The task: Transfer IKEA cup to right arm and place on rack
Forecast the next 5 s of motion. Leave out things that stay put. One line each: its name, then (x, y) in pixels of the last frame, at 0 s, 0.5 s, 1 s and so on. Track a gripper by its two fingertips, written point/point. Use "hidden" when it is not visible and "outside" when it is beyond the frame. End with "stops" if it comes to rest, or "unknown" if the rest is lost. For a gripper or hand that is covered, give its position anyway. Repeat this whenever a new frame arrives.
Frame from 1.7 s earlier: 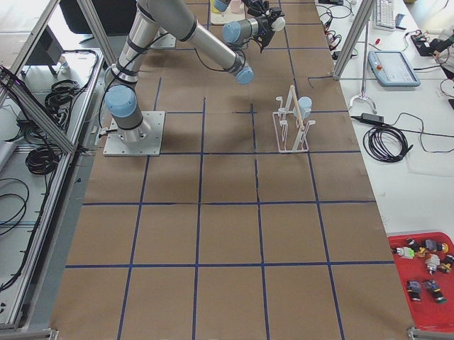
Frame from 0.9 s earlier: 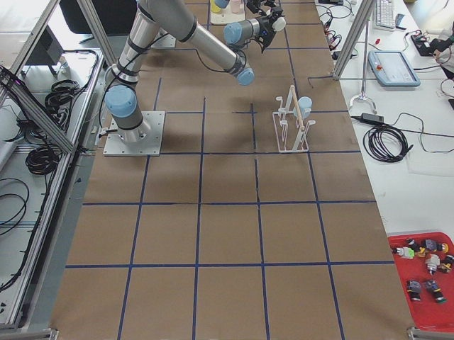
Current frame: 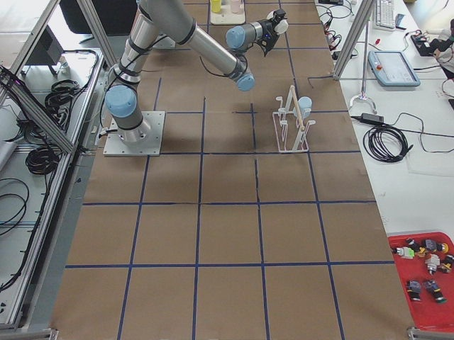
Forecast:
white cup: (280, 26) (283, 30) (285, 34) (293, 48) (301, 63) (310, 79) (316, 92) (319, 100) (321, 107) stops
robot's right gripper: (287, 18)/(281, 28) (287, 19)/(281, 30) (292, 25)/(289, 39) (299, 41)/(300, 56) (307, 61)/(311, 74) (314, 81)/(318, 92) (324, 92)/(329, 103) (327, 101)/(332, 113) (327, 105)/(332, 117) (325, 107)/(330, 118) (323, 108)/(328, 119)

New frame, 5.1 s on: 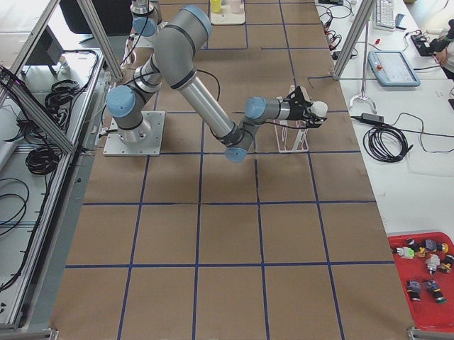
white cup: (319, 109) (317, 110) (314, 118) (310, 128) stops
robot's right gripper: (323, 107)/(328, 119) (322, 107)/(328, 119) (320, 105)/(328, 122) (324, 97)/(331, 114) (323, 85)/(328, 104) (305, 77)/(308, 95) (276, 65)/(279, 82) (251, 52)/(254, 68) (237, 38)/(241, 53) (225, 43)/(227, 57) (224, 46)/(224, 59)

